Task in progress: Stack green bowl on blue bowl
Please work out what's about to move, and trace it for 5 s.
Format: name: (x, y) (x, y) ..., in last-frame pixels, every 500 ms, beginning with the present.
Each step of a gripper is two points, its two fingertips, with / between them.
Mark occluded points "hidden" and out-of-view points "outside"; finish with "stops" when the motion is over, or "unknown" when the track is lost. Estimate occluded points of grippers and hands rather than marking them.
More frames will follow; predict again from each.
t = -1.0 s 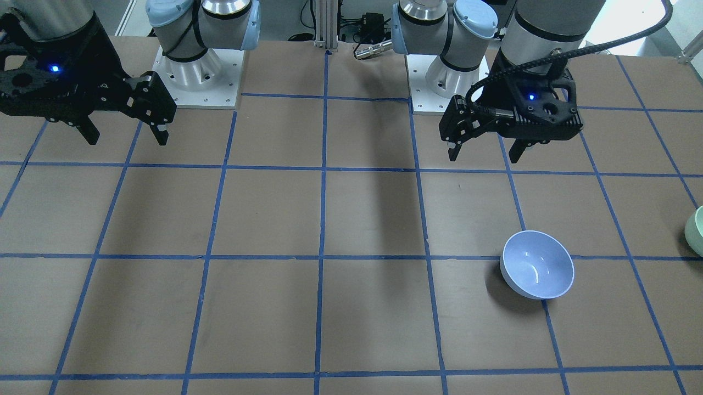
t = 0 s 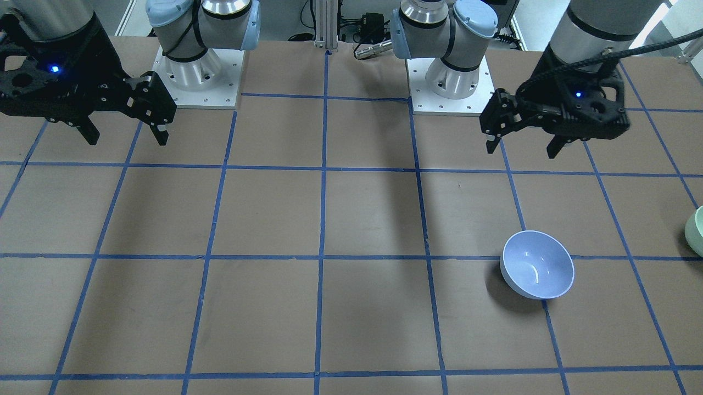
robot's left gripper: (545, 155)/(490, 150) (630, 153)/(577, 141) outside/(662, 151) outside/(702, 175) outside/(702, 193) outside/(693, 198) outside/(695, 207) (701, 217)/(700, 216) outside outside (657, 213)/(656, 211)

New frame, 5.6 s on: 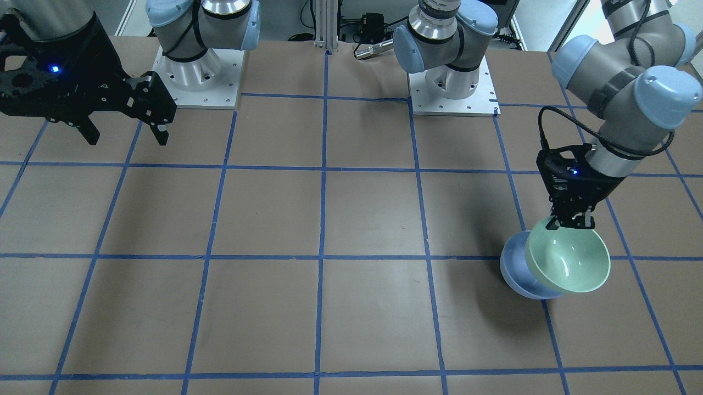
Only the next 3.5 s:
green bowl: (568, 257) (556, 259) (545, 262) stops
robot's left gripper: (551, 227)/(550, 225) (534, 232)/(533, 230) (544, 240)/(536, 223) (583, 228)/(556, 190) (565, 195)/(525, 156) (531, 177)/(475, 159) (523, 160)/(467, 158) (518, 159)/(462, 159)

